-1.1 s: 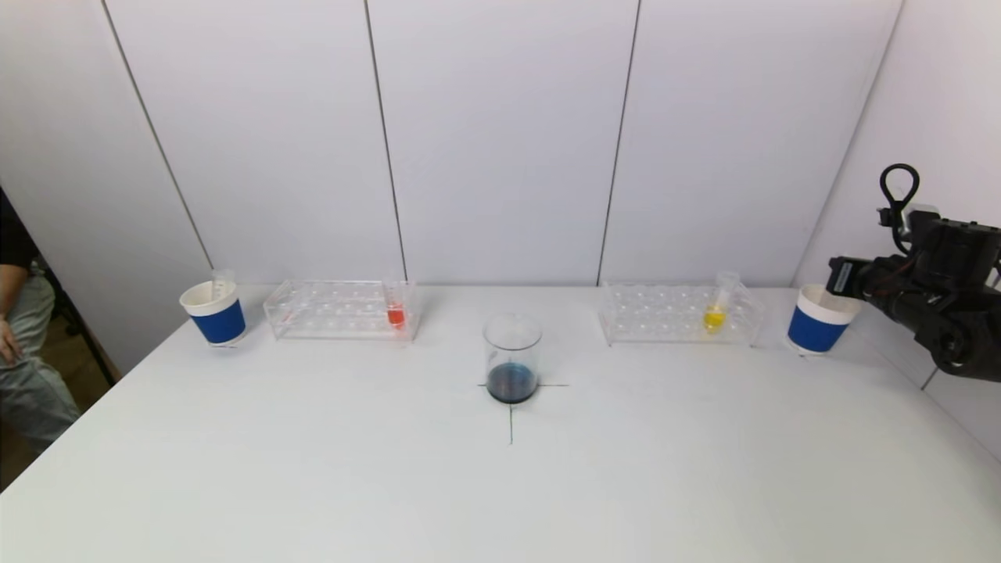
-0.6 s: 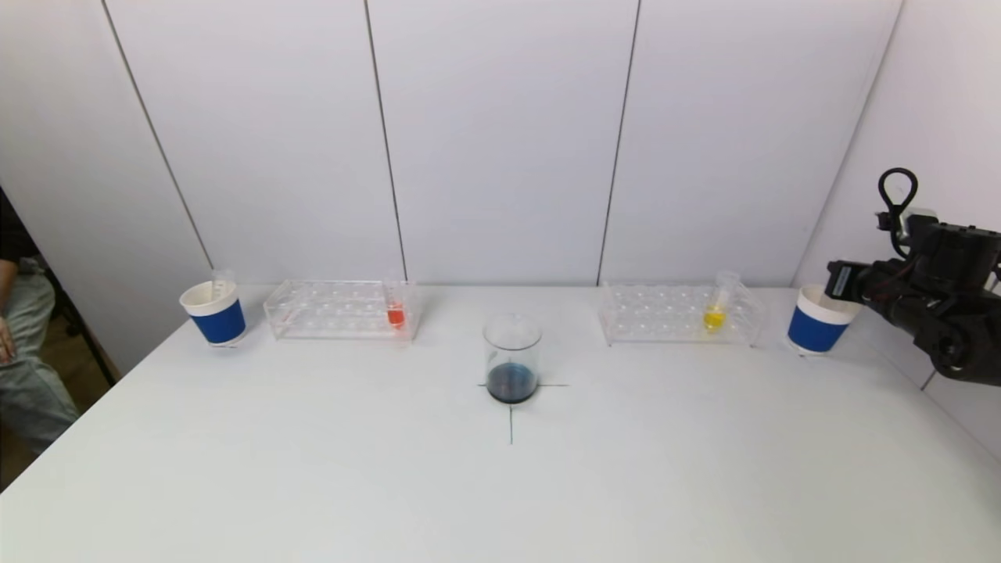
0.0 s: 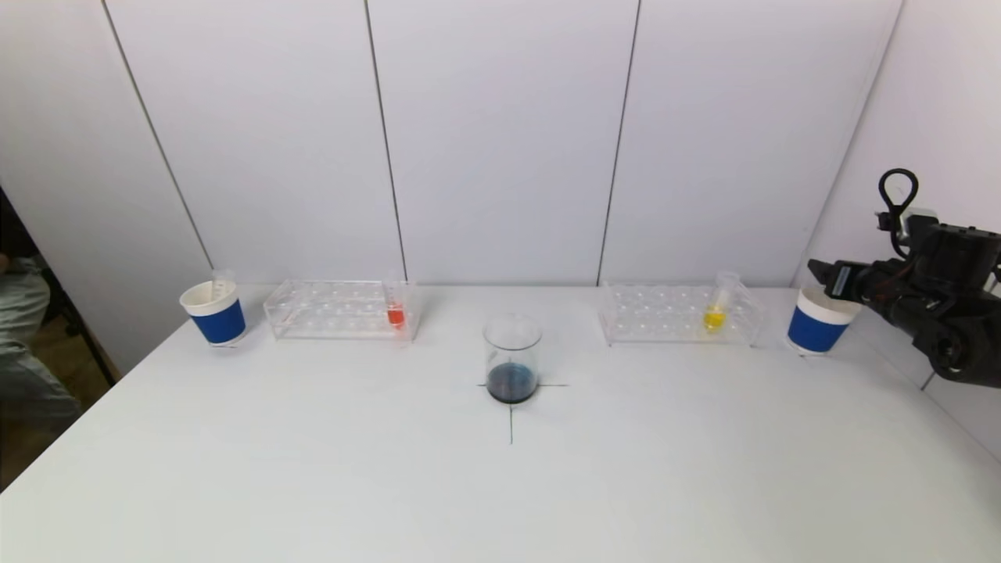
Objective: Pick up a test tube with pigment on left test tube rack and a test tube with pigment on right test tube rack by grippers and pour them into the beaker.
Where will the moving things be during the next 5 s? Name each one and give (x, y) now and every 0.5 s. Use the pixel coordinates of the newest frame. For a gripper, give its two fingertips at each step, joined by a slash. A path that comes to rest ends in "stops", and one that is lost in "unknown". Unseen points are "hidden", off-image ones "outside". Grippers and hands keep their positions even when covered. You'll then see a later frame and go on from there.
robot's right gripper: (819, 257)/(877, 266) (814, 256)/(885, 267) (794, 226)/(869, 234) (810, 217)/(899, 224) (920, 256)/outside outside outside outside outside stops

